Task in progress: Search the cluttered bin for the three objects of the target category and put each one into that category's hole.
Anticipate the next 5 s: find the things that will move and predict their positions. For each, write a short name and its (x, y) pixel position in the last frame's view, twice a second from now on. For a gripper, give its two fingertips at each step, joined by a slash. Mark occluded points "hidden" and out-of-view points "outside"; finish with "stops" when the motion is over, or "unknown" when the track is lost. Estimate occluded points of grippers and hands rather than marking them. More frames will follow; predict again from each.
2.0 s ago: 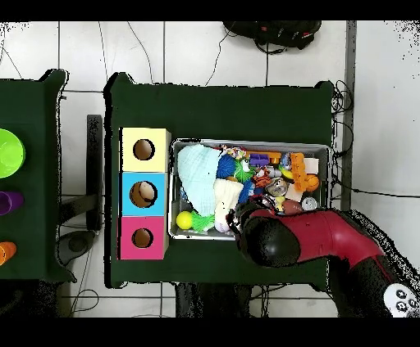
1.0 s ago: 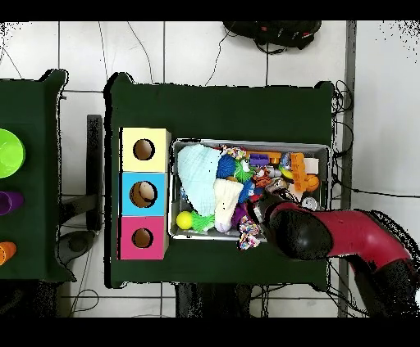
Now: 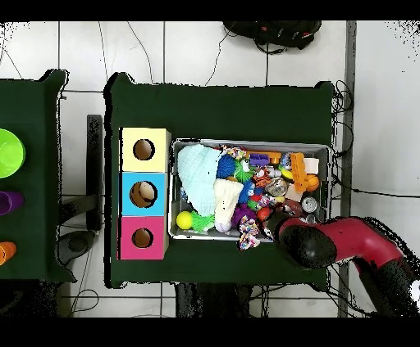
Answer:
multicolored knotted rope toy: (249, 234) (245, 240) (236, 248) stops
gripper: (262, 214)/(270, 204) (250, 234)/(255, 222) (250, 249)/(253, 237) (245, 251)/(249, 239) (246, 246)/(249, 234) (257, 240)/(259, 227) (265, 228)/(269, 215) (268, 224)/(272, 212) (265, 225)/(269, 213) (261, 227)/(263, 214) (261, 227)/(263, 215)

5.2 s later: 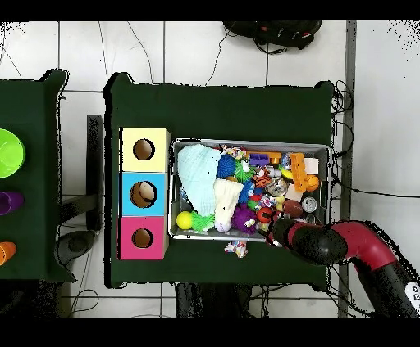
small metal can: (264, 228) (264, 225) (264, 225) (264, 225) (258, 211) hidden (249, 211) stops
gripper: (261, 227)/(263, 215) (261, 222)/(262, 219) (261, 222)/(262, 219) (263, 220)/(264, 217) (248, 205)/(249, 202) (206, 187)/(206, 187) (174, 184)/(174, 184) (182, 175)/(182, 175) (205, 174)/(205, 174) (227, 175)/(227, 175) (258, 184)/(258, 184)

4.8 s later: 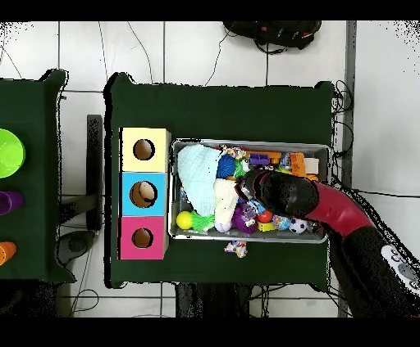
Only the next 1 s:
gripper: (242, 177)/(242, 177) (265, 192)/(265, 192) (283, 201)/(283, 201)

